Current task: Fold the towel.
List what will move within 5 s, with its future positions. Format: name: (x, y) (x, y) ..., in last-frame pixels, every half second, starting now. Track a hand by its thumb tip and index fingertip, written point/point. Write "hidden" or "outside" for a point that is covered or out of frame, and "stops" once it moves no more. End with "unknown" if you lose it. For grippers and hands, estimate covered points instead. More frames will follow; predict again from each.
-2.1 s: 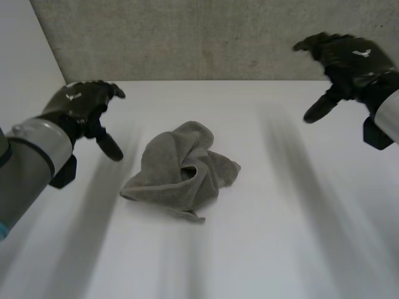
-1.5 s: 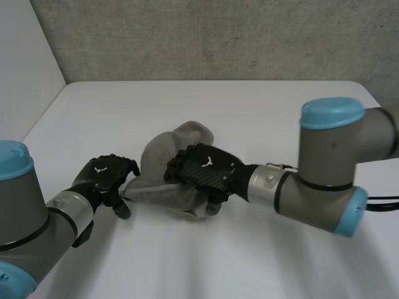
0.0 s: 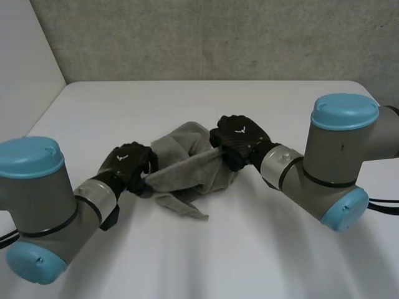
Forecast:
gray towel: (189, 168) (192, 166) (203, 53) (201, 163) (200, 166) (200, 168) stops
left robot hand: (146, 191)/(153, 171) (148, 172)/(153, 150) outside (126, 198)/(137, 176) (125, 201)/(135, 177) (126, 207)/(137, 185) (121, 205)/(132, 181) stops
right robot hand: (230, 165)/(214, 145) (243, 156)/(225, 134) outside (283, 205)/(255, 172) (288, 211)/(259, 169) (277, 205)/(240, 175) (292, 202)/(265, 183) (287, 219)/(251, 188) (267, 216)/(231, 191) (274, 217)/(240, 194) (277, 228)/(238, 200)

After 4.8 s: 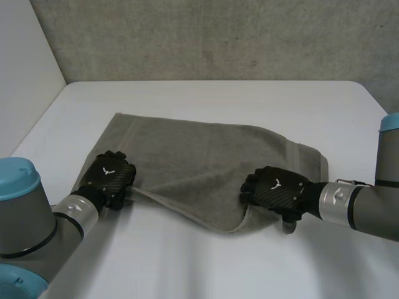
gray towel: (201, 170) (201, 170) (199, 165) (203, 161) (208, 167) (208, 169) (206, 69) (203, 133) (208, 144) (216, 160) (216, 161)
left robot hand: (120, 206)/(132, 182) (118, 206)/(131, 182) (116, 204)/(128, 181) (108, 200)/(117, 176) (90, 185)/(97, 164) (94, 190)/(102, 167) (80, 28)/(87, 9) (96, 138)/(106, 115) (76, 145)/(88, 118) (106, 143)/(116, 123) (120, 144)/(128, 125)
right robot hand: (287, 231)/(243, 200) (262, 222)/(230, 201) (288, 197)/(262, 174) (301, 188)/(283, 163) (309, 210)/(283, 186) (303, 214)/(281, 193) (340, 11)/(327, 1) (316, 149)/(295, 127) (348, 142)/(329, 122) (326, 142)/(310, 123) (312, 143)/(297, 123)

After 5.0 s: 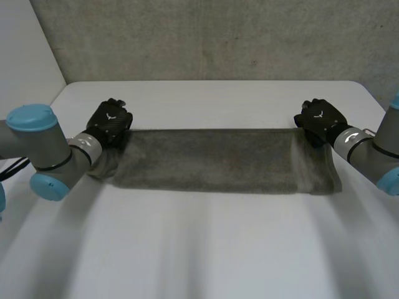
gray towel: (216, 161) (215, 161) (214, 161) (212, 161) (209, 161) (208, 161) (210, 161) (242, 168) (223, 171) (225, 175) (235, 179)
left robot hand: (120, 144)/(128, 125) (116, 135)/(129, 111) (106, 144)/(118, 113) (95, 153)/(106, 115) (82, 162)/(93, 118) (74, 168)/(85, 121) (75, 172)/(85, 123) (79, 167)/(89, 117) (97, 165)/(109, 113) (119, 163)/(131, 110) (141, 161)/(153, 106)
right robot hand: (312, 143)/(297, 123) (307, 143)/(290, 121) (313, 161)/(293, 130) (320, 180)/(296, 138) (326, 193)/(302, 147) (330, 193)/(310, 160) (336, 186)/(323, 166) (349, 130)/(337, 110) (207, 179)/(187, 154) (214, 192)/(193, 166) (269, 190)/(248, 164)

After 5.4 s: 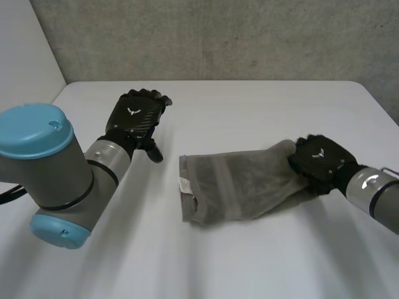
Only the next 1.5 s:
gray towel: (244, 183) (222, 188) (218, 189) (218, 189)
left robot hand: (159, 159)/(170, 103) (146, 151)/(155, 94) (163, 154)/(169, 97) (186, 187)/(194, 134)
right robot hand: (312, 188)/(292, 163) (206, 203)/(182, 179) (233, 208)/(209, 165) (255, 207)/(238, 154)

